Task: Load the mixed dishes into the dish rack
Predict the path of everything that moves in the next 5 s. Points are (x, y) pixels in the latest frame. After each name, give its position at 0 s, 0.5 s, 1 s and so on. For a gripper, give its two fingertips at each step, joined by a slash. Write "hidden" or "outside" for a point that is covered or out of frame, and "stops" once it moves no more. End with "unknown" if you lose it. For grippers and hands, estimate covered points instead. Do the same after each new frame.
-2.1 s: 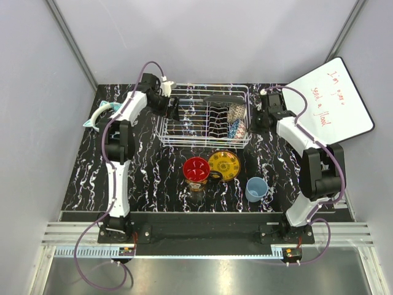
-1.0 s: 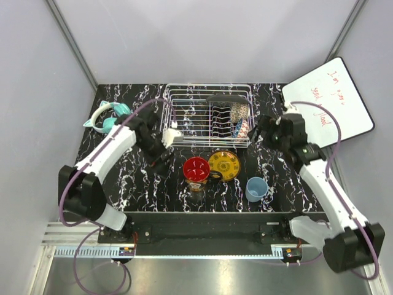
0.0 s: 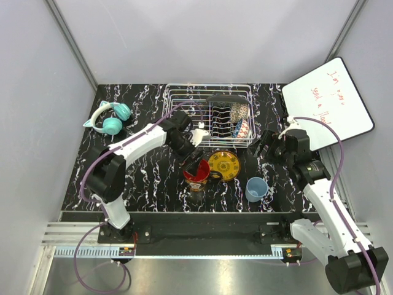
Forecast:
black skull mug with red interior: (198, 173) (195, 177) (189, 182) (189, 116) (190, 103) (193, 98) (195, 92) (197, 88) (198, 92) (200, 91) (201, 86)
robot's left gripper: (186, 164)/(195, 175) (187, 173)/(191, 179) (186, 176)/(187, 178) (183, 97)/(184, 99) (186, 90)/(187, 92) (186, 81)/(188, 83) (183, 67)/(185, 69) (187, 72)/(189, 74) (188, 74)/(190, 76) (190, 75)/(192, 77) (192, 70)/(194, 72)
robot's right gripper: (249, 147)/(266, 153) (246, 141)/(262, 146) (245, 143)/(261, 147) (230, 113)/(241, 119) (222, 105)/(218, 112) (222, 101)/(215, 111) (230, 100)/(224, 110) (219, 101)/(212, 110) (220, 97)/(212, 107) (212, 97)/(205, 107) (205, 101)/(202, 107)

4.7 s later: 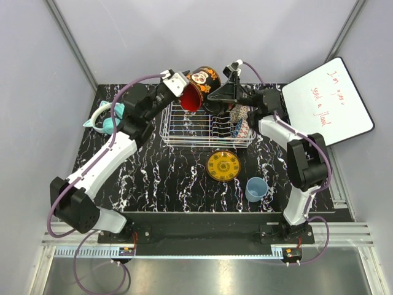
black skull mug with red interior: (201, 89) (201, 84) (198, 84) (191, 88) (188, 80) (185, 94) (180, 102) (182, 105) (183, 104) stops
robot's left gripper: (191, 72)/(193, 75) (191, 68)/(193, 70) (184, 61)/(199, 78) (149, 89)/(171, 106) (124, 117)/(145, 128) (121, 113)/(141, 117) (138, 109)/(155, 110) (152, 120)/(167, 122) (159, 132)/(170, 134) (166, 135)/(176, 136) (168, 138)/(177, 141)
robot's right gripper: (208, 99)/(202, 108) (203, 102)/(201, 105) (201, 103)/(200, 105) (195, 111)/(195, 112) (189, 94)/(190, 94) (191, 114)/(194, 114) (187, 116)/(189, 115) (189, 118)/(192, 117) (193, 114)/(195, 113) (190, 114)/(192, 113) (188, 116)/(190, 115)

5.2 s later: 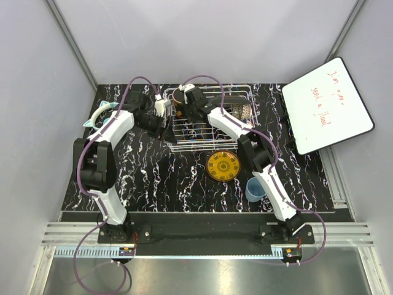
yellow patterned plate: (223, 166) (223, 166) (223, 166) (223, 166) (223, 166) (223, 166) (224, 168) (224, 170) (224, 170) (226, 169) (226, 155)
robot's left gripper: (167, 140)/(177, 143) (164, 134)/(173, 137) (157, 126)/(167, 130) (154, 133)/(164, 143) (178, 153)/(184, 168) (191, 161)/(194, 175) (198, 157)/(201, 171) (203, 159)/(205, 173) (205, 160)/(207, 174) (206, 160)/(209, 174) (193, 148)/(198, 160)
robot's right gripper: (188, 118)/(192, 116) (187, 126)/(202, 120) (192, 115)/(211, 107) (229, 154)/(250, 153) (240, 163)/(257, 169) (234, 161)/(247, 167) (230, 158)/(239, 162) (231, 161)/(238, 164) (230, 165)/(235, 168) (233, 168)/(234, 168) (234, 156)/(235, 156)

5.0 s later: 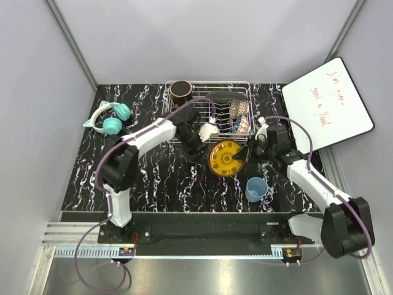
black skull mug with red interior: (181, 96) (181, 96) (181, 96) (181, 96) (181, 97) (180, 101) stops
yellow patterned plate: (225, 158) (229, 124) (224, 111) hidden hidden hidden hidden hidden hidden (217, 136) (217, 136)
white wire dish rack: (207, 112) (207, 112) (207, 112) (207, 112) (207, 114) (206, 118) stops
dark grey plate: (226, 96) (226, 96) (226, 96) (226, 96) (226, 97) (227, 103) (227, 105) stops
brown patterned bowl: (238, 109) (238, 109) hidden hidden hidden hidden hidden hidden (239, 120) stops
blue and red patterned bowl: (241, 125) (241, 125) (241, 125) (241, 125) (240, 126) (238, 133) (238, 136) (238, 137) hidden hidden hidden
robot's left gripper: (194, 150)/(199, 162) (169, 121)/(179, 131) (161, 118)/(174, 121) (156, 120)/(169, 121) (165, 126)/(170, 127) (163, 132)/(165, 132) (163, 134)/(165, 135) (163, 135)/(165, 135) (163, 135)/(165, 135) (163, 136)/(165, 137) (161, 132)/(164, 132)
robot's right gripper: (234, 158)/(235, 158) (238, 123)/(238, 123) (235, 105)/(236, 105) (230, 100)/(230, 100) (227, 108)/(228, 107) (228, 112)/(228, 111) (225, 118)/(225, 117) (224, 123)/(224, 122) (224, 128)/(225, 125) (222, 138)/(227, 126) (227, 141)/(240, 122)

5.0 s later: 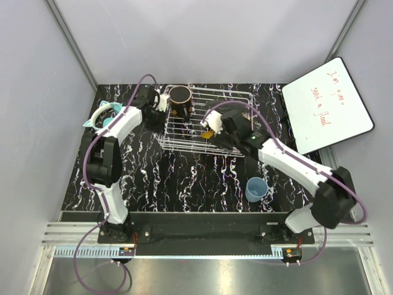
black skull mug with red interior: (181, 102) (182, 103) (181, 106) (180, 106) (180, 106) (180, 106) (180, 108) stops
light blue cup: (256, 189) (256, 189) (256, 189) (256, 189) (256, 189) (256, 189) (253, 190) (244, 183) (212, 139) (207, 98) (198, 96)
robot's left gripper: (162, 133)/(164, 133) (161, 136)/(163, 137) (158, 139)/(172, 143) (147, 126)/(164, 129) (154, 134)/(169, 135) (161, 139)/(174, 139) (163, 142)/(175, 143) (161, 144)/(174, 146) (129, 111)/(144, 112) (165, 104)/(167, 100) (181, 98)/(183, 94)
robot's right gripper: (226, 141)/(238, 122) (235, 149)/(255, 137) (234, 156)/(255, 146) (232, 179)/(253, 174) (237, 193)/(253, 191) (235, 188)/(248, 187) (237, 191)/(244, 191) (236, 184)/(236, 184) (212, 143)/(212, 143) (211, 97)/(211, 97) (207, 93)/(207, 93)

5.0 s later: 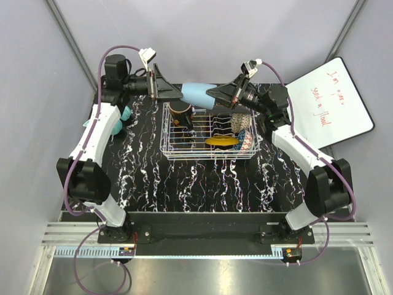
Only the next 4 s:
light blue cup: (198, 96) (194, 95) (189, 93) (179, 99) (171, 127) (181, 138) (181, 140) stops
robot's left gripper: (180, 98)/(182, 94) (189, 95)/(192, 92) (190, 95)/(192, 93) (174, 97)/(180, 98) (164, 123)/(175, 129) (176, 132)/(185, 141) (175, 139)/(184, 148) (173, 138)/(186, 151) (170, 131)/(183, 145)
robot's right gripper: (207, 93)/(207, 93) (203, 92)/(203, 92) (197, 90)/(197, 90) (220, 96)/(217, 110) (245, 103)/(254, 107) (245, 119)/(257, 124) (246, 119)/(258, 124) (246, 120)/(258, 125) (246, 123)/(258, 128)

